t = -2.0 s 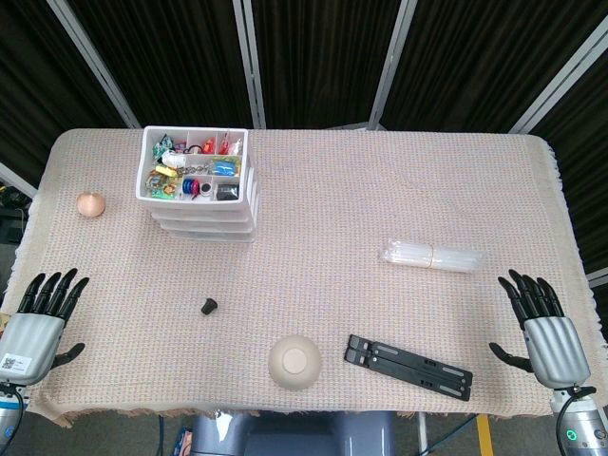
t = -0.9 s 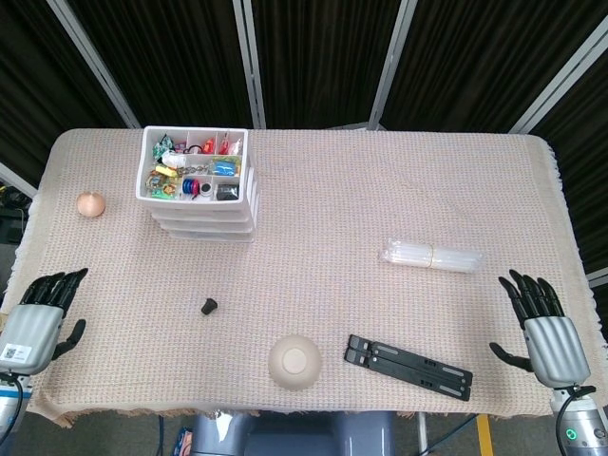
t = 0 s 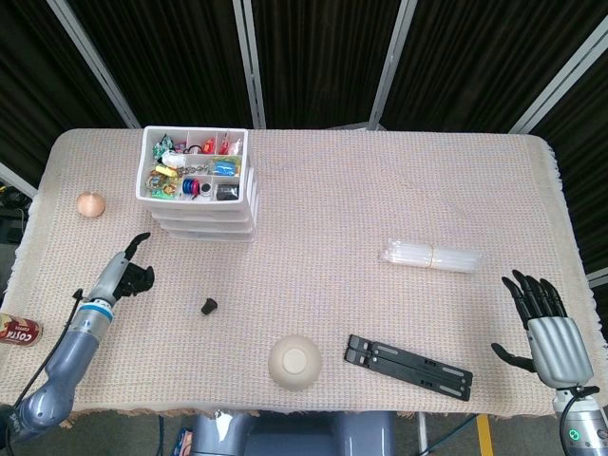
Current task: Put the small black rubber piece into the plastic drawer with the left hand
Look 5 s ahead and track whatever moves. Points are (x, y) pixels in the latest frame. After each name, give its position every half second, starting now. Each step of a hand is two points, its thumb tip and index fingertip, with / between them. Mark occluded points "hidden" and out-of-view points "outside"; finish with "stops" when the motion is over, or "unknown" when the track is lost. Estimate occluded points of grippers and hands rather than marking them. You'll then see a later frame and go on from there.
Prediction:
clear plastic drawer: (209, 209) (209, 209) (209, 209) (209, 209) (210, 209) (211, 209) (210, 216) (209, 219) (209, 219) (209, 220) (210, 227)
left robot hand: (150, 267)/(149, 234) (189, 264)/(189, 233) (200, 261)/(200, 232) (209, 257)/(210, 230) (216, 253)/(219, 229) (219, 253)/(224, 230) (216, 266)/(223, 242) (199, 279)/(210, 253) (180, 266)/(192, 237) (167, 252)/(175, 226) (171, 257)/(180, 249)

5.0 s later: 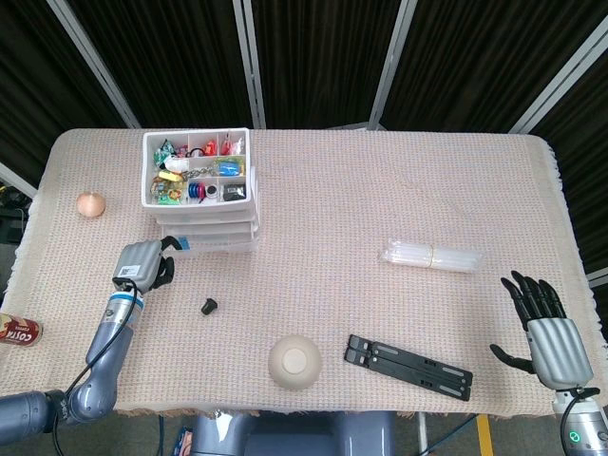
clear plastic drawer: (210, 227) (211, 240) stops
left robot hand: (171, 257)/(180, 249) (173, 273)/(183, 266) (171, 279)/(180, 254) (170, 298)/(177, 247) (185, 313)/(200, 279) (211, 307)/(221, 288) (218, 311)/(231, 300) (215, 309)/(228, 295) (214, 309)/(227, 297) (214, 309)/(227, 298) (225, 307)/(238, 299)

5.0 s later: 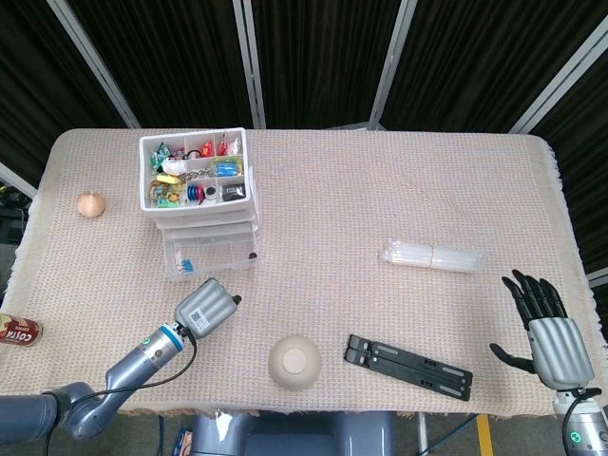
small black rubber piece: hidden hidden hidden (213, 259) hidden (213, 259) (211, 256) (205, 246) (202, 245) (198, 237) (198, 230)
clear plastic drawer: (211, 245) (211, 245) (211, 245) (211, 245) (211, 245) (211, 245) (210, 243) (205, 234) (202, 231) (201, 224) (204, 214)
left robot hand: (225, 307)/(238, 299) (228, 272)/(241, 262) (215, 246)/(227, 233) (218, 260)/(224, 236) (218, 285)/(229, 277) (214, 315)/(225, 303) (209, 304)/(220, 291) (202, 292)/(212, 278) (191, 291)/(200, 277) (188, 281)/(197, 267) (194, 269)/(201, 254)

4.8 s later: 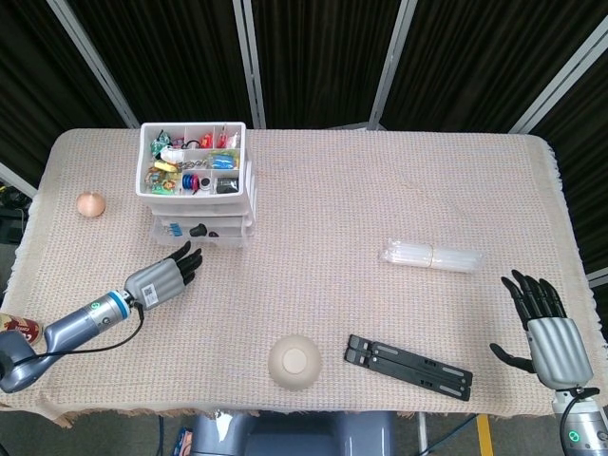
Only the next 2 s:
clear plastic drawer: (202, 218) (206, 210) (208, 203) stops
left robot hand: (194, 275)/(201, 259) (193, 260)/(199, 245) (193, 250)/(198, 235) (174, 267)/(181, 241) (105, 310)/(113, 245)

